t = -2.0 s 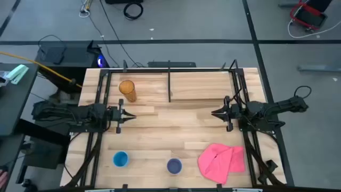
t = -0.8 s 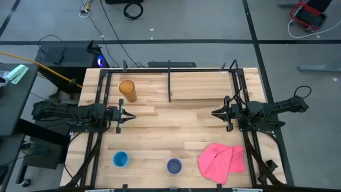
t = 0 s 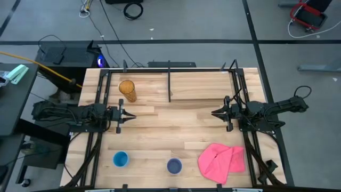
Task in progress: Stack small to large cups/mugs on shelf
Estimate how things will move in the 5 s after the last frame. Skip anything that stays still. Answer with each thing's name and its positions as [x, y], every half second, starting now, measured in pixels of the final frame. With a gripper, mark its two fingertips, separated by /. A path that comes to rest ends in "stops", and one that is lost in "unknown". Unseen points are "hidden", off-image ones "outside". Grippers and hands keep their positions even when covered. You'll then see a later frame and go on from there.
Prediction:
robot's left gripper: [136, 117]/[136, 117] [136, 116]/[136, 118] [136, 114]/[136, 115] [128, 112]/[128, 112] [111, 109]/[111, 109] [128, 105]/[128, 106] [120, 122]/[120, 122] [112, 136]/[113, 137] [115, 154]/[116, 154] [111, 155]/[111, 155] [112, 154]/[114, 155]
robot's right gripper: [211, 114]/[211, 112] [211, 114]/[211, 112] [211, 114]/[211, 112] [215, 109]/[214, 108] [217, 107]/[217, 106] [217, 107]/[217, 105] [217, 107]/[217, 106] [216, 108]/[215, 107] stops

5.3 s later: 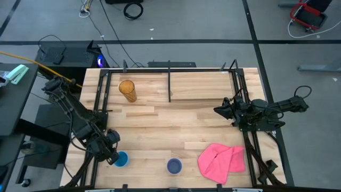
light blue cup: [121, 159] [122, 158] [123, 157] [132, 154] [148, 135] [164, 112] [180, 107] [184, 111] [184, 112] [184, 114] [184, 115]
robot's left gripper: [114, 154]/[116, 156] [117, 153]/[119, 156] [121, 151]/[121, 152] [130, 147]/[130, 148] [144, 119]/[144, 119] [164, 98]/[164, 98] [180, 101]/[180, 101] [184, 105]/[184, 105] [184, 106]/[184, 106] stops

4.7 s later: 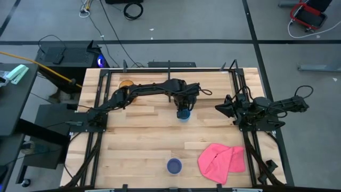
robot's left gripper: [184, 108]/[184, 109] [184, 107]/[184, 109] [184, 106]/[185, 110] [180, 102]/[181, 106] [165, 93]/[166, 97] [149, 91]/[150, 95] [134, 106]/[136, 109] [138, 116]/[139, 119] [141, 120]/[142, 122] [145, 120]/[146, 122] [145, 120]/[146, 122]
robot's right gripper: [215, 108]/[215, 107] [214, 109]/[214, 107] [214, 109]/[214, 108] [216, 105]/[215, 104] [219, 101]/[218, 100] [216, 98]/[216, 97] [206, 98]/[206, 97] [194, 99]/[195, 98] [190, 103]/[191, 102] [189, 108]/[190, 106] [188, 111]/[190, 109]

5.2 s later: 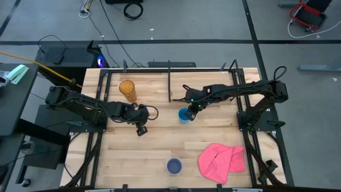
light blue cup: [185, 116] [185, 116] [185, 116] [185, 116] [185, 116] [184, 113] [193, 95] [207, 71] [217, 68] [220, 74] [220, 78]
robot's right gripper: [189, 112]/[190, 109] [188, 112]/[190, 110] [187, 113]/[189, 111] [186, 112]/[188, 110] [187, 111]/[188, 111] [187, 110]/[187, 110] [194, 86]/[194, 86] [213, 65]/[213, 65] [224, 67]/[224, 67] [226, 72]/[226, 72] [224, 74]/[224, 74]

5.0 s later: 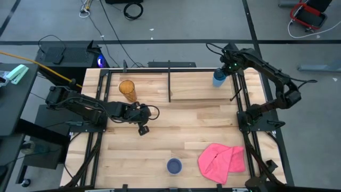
robot's left gripper: [148, 119]/[149, 120] [148, 119]/[149, 120] [148, 119]/[148, 120] [148, 119]/[148, 120] [148, 119]/[148, 120] [148, 119]/[149, 120] [149, 119]/[149, 120] [150, 120]/[150, 121] [154, 126]/[154, 127] [150, 147]/[150, 148] [156, 159]/[156, 160]
robot's right gripper: [224, 74]/[224, 74] [225, 73]/[225, 73] [224, 75]/[224, 75] [223, 76]/[224, 75] [222, 74]/[224, 74] [224, 73]/[226, 72] [220, 83]/[222, 82] [216, 105]/[217, 103] [205, 137]/[206, 135] [199, 161]/[199, 158] [192, 163]/[192, 161]

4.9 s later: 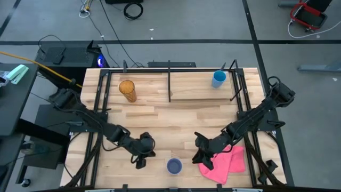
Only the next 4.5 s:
purple cup: [174, 166] [174, 166] [174, 166] [175, 166] [175, 163] [172, 162] [173, 157] [174, 153] [175, 145] [176, 136]
robot's left gripper: [155, 156]/[155, 157] [159, 168]/[159, 169] [163, 171]/[163, 172] [166, 168]/[166, 170] [167, 166]/[167, 168] [165, 165]/[165, 167] [167, 161]/[167, 163] [167, 157]/[167, 159] [170, 151]/[170, 153] [172, 143]/[172, 144]
robot's right gripper: [193, 163]/[193, 161] [188, 172]/[188, 169] [181, 171]/[181, 169] [180, 171]/[180, 168] [179, 168]/[179, 166] [178, 168]/[179, 166] [178, 165]/[178, 162] [178, 162]/[178, 160] [177, 156]/[178, 154] [178, 146]/[179, 144]

